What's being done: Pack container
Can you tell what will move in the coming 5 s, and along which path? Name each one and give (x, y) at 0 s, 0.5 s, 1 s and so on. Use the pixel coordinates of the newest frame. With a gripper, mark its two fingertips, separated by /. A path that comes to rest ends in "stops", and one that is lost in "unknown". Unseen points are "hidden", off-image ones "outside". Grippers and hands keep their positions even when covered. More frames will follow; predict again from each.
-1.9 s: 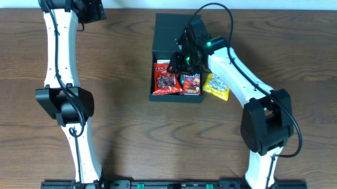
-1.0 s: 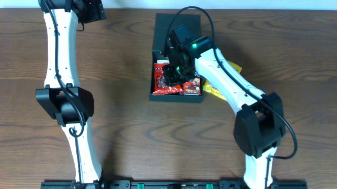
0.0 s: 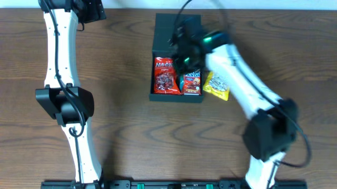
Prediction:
yellow Hacks candy bag: (222, 79) (222, 79) (221, 79) (221, 79) (220, 79) (220, 78) (220, 77) (237, 25) (188, 40) (177, 51) (167, 54)
robot's left gripper: (75, 19)/(100, 14) (75, 19)/(100, 14) (75, 19)/(100, 14) (75, 19)/(100, 14) (75, 19)/(100, 13) (75, 18)/(100, 13) (75, 18)/(100, 13) (75, 18)/(100, 13) (71, 18)/(96, 13) (66, 19)/(91, 13) (66, 19)/(92, 13)
robot's right gripper: (177, 69)/(177, 69) (214, 74)/(226, 76) (226, 74)/(237, 79) (228, 69)/(238, 75) (234, 67)/(242, 73) (230, 69)/(233, 72) (230, 68)/(230, 68) (237, 22)/(237, 22) (187, 31)/(187, 31) (181, 40)/(181, 40) (167, 48)/(167, 48)

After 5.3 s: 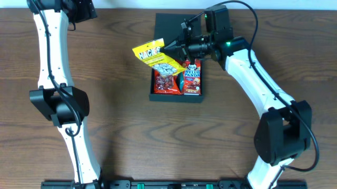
yellow Hacks candy bag: (158, 58) (158, 75) (163, 75) (166, 74) stops
robot's left gripper: (66, 19)/(91, 13) (61, 20)/(86, 13) (61, 21)/(86, 14) (62, 21)/(86, 14) (61, 21)/(86, 14) (73, 19)/(98, 13) (84, 18)/(109, 14) (84, 20)/(109, 16) (82, 20)/(107, 16) stops
robot's right gripper: (160, 51)/(160, 51) (160, 66)/(160, 66) (167, 64)/(167, 64) (171, 42)/(179, 59) (185, 51)/(185, 51) (201, 30)/(201, 30) (177, 59)/(177, 59) (176, 64)/(176, 64) (174, 69)/(174, 69) (170, 90)/(170, 90) (166, 77)/(166, 77)

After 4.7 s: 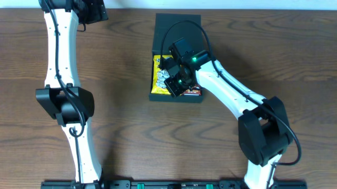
robot's left gripper: (78, 20)/(103, 15) (87, 10)/(111, 4) outside (140, 25)/(140, 25) (146, 34)/(146, 34) (144, 39)/(145, 38) (151, 39)/(152, 39) (154, 39)/(154, 39) (151, 30)/(151, 30) (148, 38)/(148, 37) (149, 41)/(149, 40)
robot's right gripper: (170, 91)/(170, 91) (181, 50)/(181, 50) (237, 21)/(237, 21) (223, 36)/(223, 36) (217, 43)/(217, 43) (205, 44)/(205, 44) (202, 47)/(202, 47) (199, 44)/(199, 44) (205, 41)/(205, 41) (207, 47)/(207, 47) (207, 52)/(207, 52)

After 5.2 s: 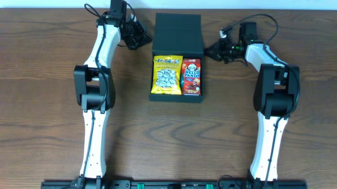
dark green box with hinged lid: (177, 58) (177, 55) (177, 52) (177, 49) (179, 48) (179, 48) (179, 49) (179, 57) (176, 82) stops
robot's left gripper: (151, 40)/(151, 40) (151, 39)/(152, 39) (150, 31)/(151, 30) (159, 18)/(159, 18) (166, 13)/(166, 13) (166, 14)/(166, 14) (167, 15)/(167, 15) (176, 18)/(176, 18) (178, 8)/(178, 7) (182, 8)/(182, 8) (171, 7)/(172, 7)
robot's right gripper: (203, 51)/(203, 51) (199, 43)/(199, 43) (198, 40)/(198, 40) (198, 39)/(198, 39) (200, 39)/(200, 39) (201, 34)/(201, 34) (203, 26)/(203, 26) (204, 25)/(204, 25) (200, 27)/(200, 27) (199, 26)/(199, 26) (207, 17)/(207, 17)

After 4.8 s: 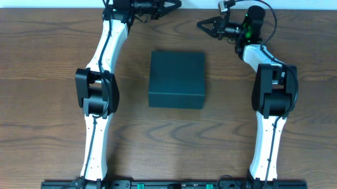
robot's left gripper: (180, 4)/(180, 4) (164, 11)/(164, 11) (164, 14)/(165, 14) (161, 36)/(162, 36) (158, 34)/(158, 34) (151, 44)/(151, 44) (165, 68)/(165, 68) (166, 77)/(166, 77) (170, 79)/(171, 79) (172, 81)/(172, 81) (171, 81)/(172, 82)
robot's right gripper: (199, 24)/(199, 24) (232, 15)/(232, 15) (244, 14)/(244, 14) (250, 13)/(250, 13) (255, 25)/(255, 25) (241, 63)/(241, 63) (217, 83)/(217, 83) (217, 89)/(217, 89) (201, 99)/(201, 99) (190, 111)/(190, 111) (187, 109)/(187, 109)

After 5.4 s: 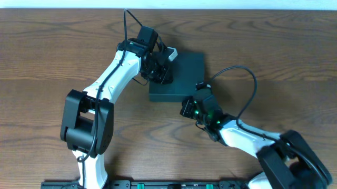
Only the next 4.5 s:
robot's left gripper: (171, 82)/(172, 82) (166, 80)/(166, 80) (162, 78)/(162, 78) (162, 78)/(162, 78) (162, 78)/(162, 78) (162, 78)/(162, 78) (161, 79)/(162, 79) (150, 59)/(151, 60) (129, 59)/(155, 71) (128, 61)/(155, 72)
robot's right gripper: (183, 103)/(183, 103) (180, 102)/(180, 102) (180, 100)/(180, 100) (198, 97)/(198, 97) (193, 99)/(193, 99) (199, 96)/(199, 96) (199, 88)/(199, 88) (225, 80)/(225, 80) (219, 90)/(247, 84) (218, 102)/(247, 97)

